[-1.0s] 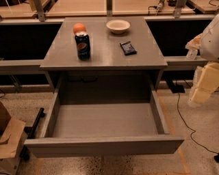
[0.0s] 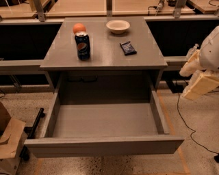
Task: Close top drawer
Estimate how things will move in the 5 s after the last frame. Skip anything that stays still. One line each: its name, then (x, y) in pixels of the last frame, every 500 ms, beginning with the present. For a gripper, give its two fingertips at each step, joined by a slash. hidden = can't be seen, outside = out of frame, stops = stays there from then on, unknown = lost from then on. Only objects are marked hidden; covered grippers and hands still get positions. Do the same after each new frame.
gray top drawer: (105, 114) (105, 114) (105, 114) (105, 114) (105, 114) (105, 112) (104, 105) (105, 98) (105, 95) (105, 88) (104, 85)
cream robot gripper: (181, 73)/(183, 97) (178, 103)/(179, 112) (177, 115)/(176, 119) (170, 129)/(170, 133) (162, 147)/(163, 150) (156, 153)/(156, 157) (152, 142)/(153, 145) (149, 136)/(149, 139) (142, 122)/(143, 125) (141, 117)/(142, 120) (138, 107)/(138, 110)

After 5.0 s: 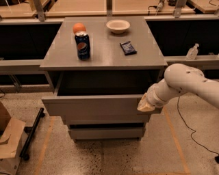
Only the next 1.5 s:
gray top drawer: (104, 85) (104, 79) (104, 77) (104, 77)
cream robot gripper: (138, 107)/(138, 110) (137, 104)/(137, 107) (137, 98)/(137, 101) (136, 91)/(137, 93)

